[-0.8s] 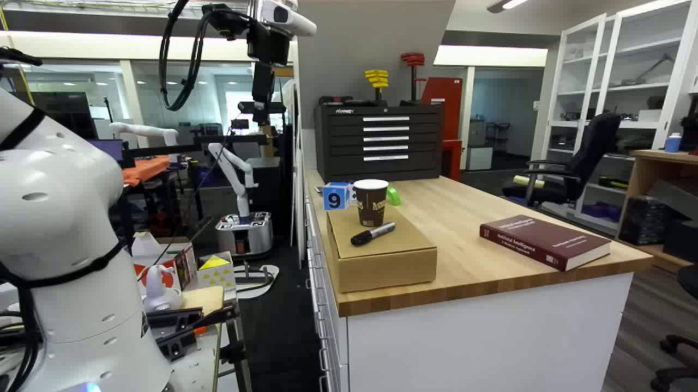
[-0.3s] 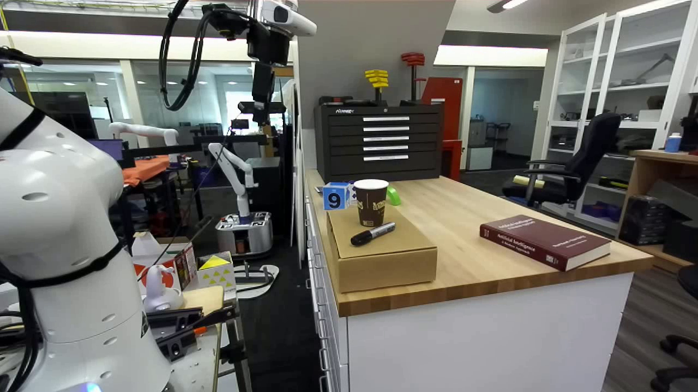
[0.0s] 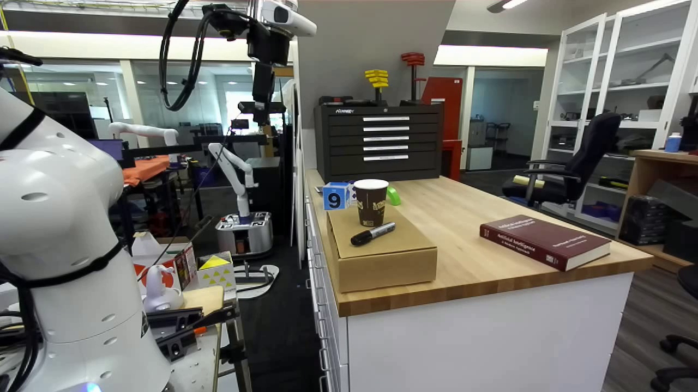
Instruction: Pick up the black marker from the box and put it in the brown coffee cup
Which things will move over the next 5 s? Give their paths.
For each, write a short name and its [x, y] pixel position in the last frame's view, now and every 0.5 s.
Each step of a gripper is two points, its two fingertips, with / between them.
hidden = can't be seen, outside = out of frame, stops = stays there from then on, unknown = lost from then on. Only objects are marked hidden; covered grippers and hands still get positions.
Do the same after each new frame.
gripper: [260, 122]/[264, 119] [279, 125]/[277, 124] [317, 137]/[306, 137] [344, 133]/[323, 138] [345, 133]/[324, 138] [353, 141]/[330, 145] [369, 157]/[342, 159] [377, 184]/[350, 183] [381, 200]/[353, 197] [379, 219]/[350, 214] [375, 234]/[346, 228]

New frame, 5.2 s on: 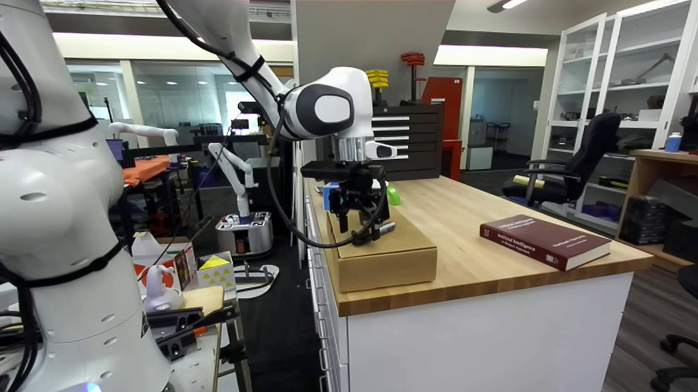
black marker: [373, 233] [373, 233] [375, 233] [380, 212] [378, 190] [377, 156] [368, 134] [364, 143] [366, 160] [373, 174] [372, 189]
gripper: [375, 238]/[346, 232] [374, 243]/[356, 239] [372, 243]/[363, 240] [378, 221]/[368, 220] [376, 198]/[365, 199] [375, 160]/[364, 163] [365, 131]/[353, 136] [361, 133]/[349, 137] [370, 156]/[359, 159] [380, 167]/[369, 170] [380, 172]/[362, 176]

